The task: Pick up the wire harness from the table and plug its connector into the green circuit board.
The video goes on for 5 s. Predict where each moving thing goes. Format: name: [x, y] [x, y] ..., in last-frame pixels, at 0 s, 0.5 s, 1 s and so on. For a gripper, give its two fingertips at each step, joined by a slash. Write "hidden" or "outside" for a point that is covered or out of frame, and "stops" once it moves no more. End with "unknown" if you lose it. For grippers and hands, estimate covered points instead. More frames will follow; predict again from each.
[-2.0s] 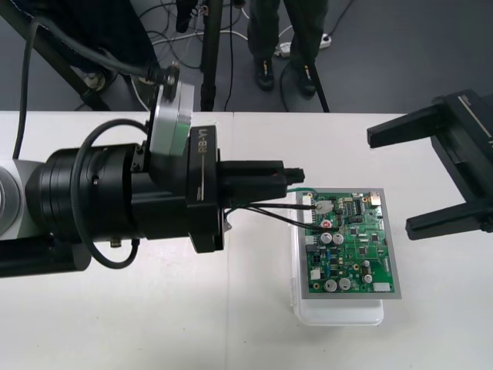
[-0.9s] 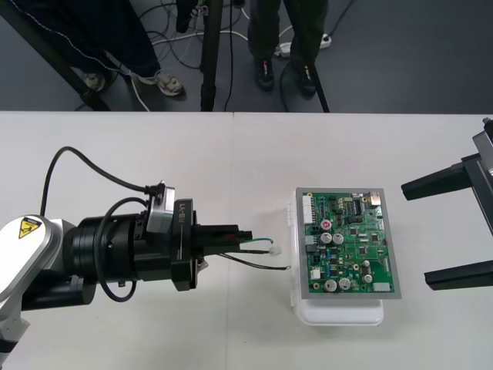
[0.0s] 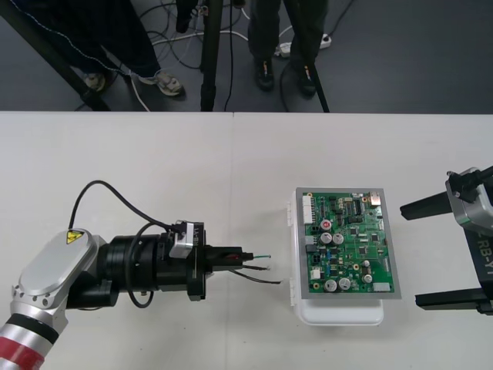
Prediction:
wire harness: [235, 267] [247, 269] [253, 264] [257, 262] [261, 261] [264, 260] [267, 259] stops
robot's left gripper: [238, 265]/[237, 259] [251, 268]/[251, 262] [260, 260]/[260, 254] [270, 264]/[270, 258] [277, 259]/[276, 253] [282, 257]/[282, 251] [286, 256]/[286, 250] [286, 256]/[286, 250] [287, 257]/[287, 252] stops
robot's right gripper: [416, 292]/[403, 216] [416, 291]/[403, 215] [415, 289]/[404, 213] [409, 287]/[399, 212] stops

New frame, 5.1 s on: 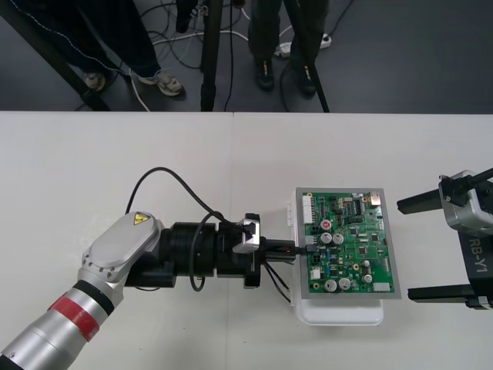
robot's left gripper: [290, 260]/[290, 254] [291, 259]/[290, 253] [293, 257]/[292, 251] [295, 258]/[295, 252] [297, 258]/[297, 252] [299, 258]/[299, 252] [299, 258]/[299, 252] [298, 267]/[297, 242] [286, 261]/[284, 235] [238, 249]/[237, 224] [195, 244]/[199, 216]

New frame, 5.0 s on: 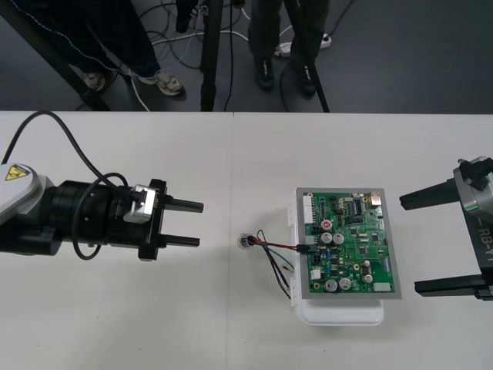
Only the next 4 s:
robot's left gripper: [195, 244]/[199, 216] [172, 228]/[180, 197] [160, 194]/[168, 159] [160, 177]/[165, 143] stops
robot's right gripper: [415, 279]/[402, 205] [402, 273]/[391, 192] [418, 276]/[403, 196] [426, 283]/[408, 200] stops

